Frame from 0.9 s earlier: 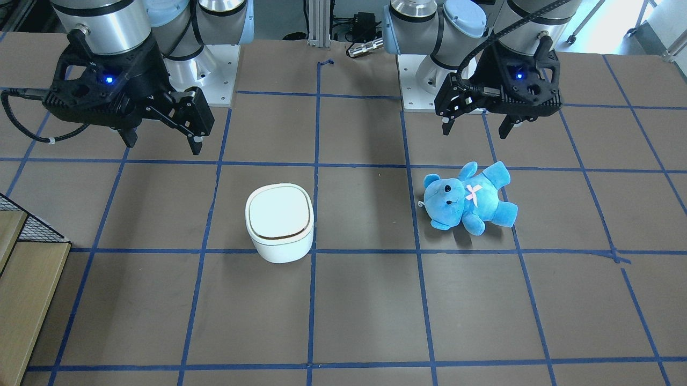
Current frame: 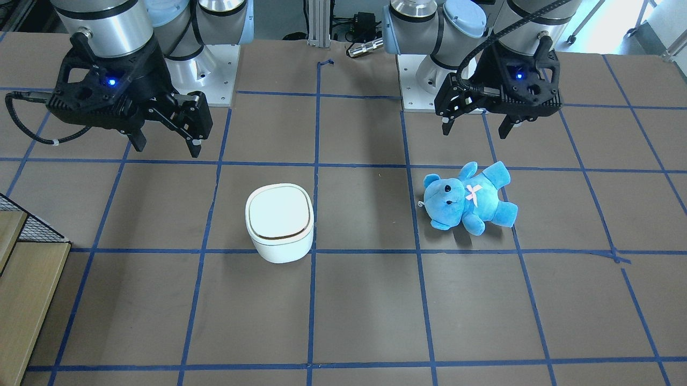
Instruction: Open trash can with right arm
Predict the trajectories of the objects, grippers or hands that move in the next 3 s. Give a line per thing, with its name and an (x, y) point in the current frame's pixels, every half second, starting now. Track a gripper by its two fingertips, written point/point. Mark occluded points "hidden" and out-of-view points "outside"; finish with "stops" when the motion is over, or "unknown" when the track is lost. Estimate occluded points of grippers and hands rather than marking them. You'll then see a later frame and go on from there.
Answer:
white trash can lid: (279, 211) (279, 211) (279, 212) (279, 213) (279, 213) (286, 205) (293, 197)
left gripper: (140, 151)/(195, 158) (206, 165)/(218, 168) (228, 182)/(233, 184) (243, 199)/(247, 201) (258, 217)/(261, 218) (207, 191)/(239, 196) (156, 165)/(217, 174)

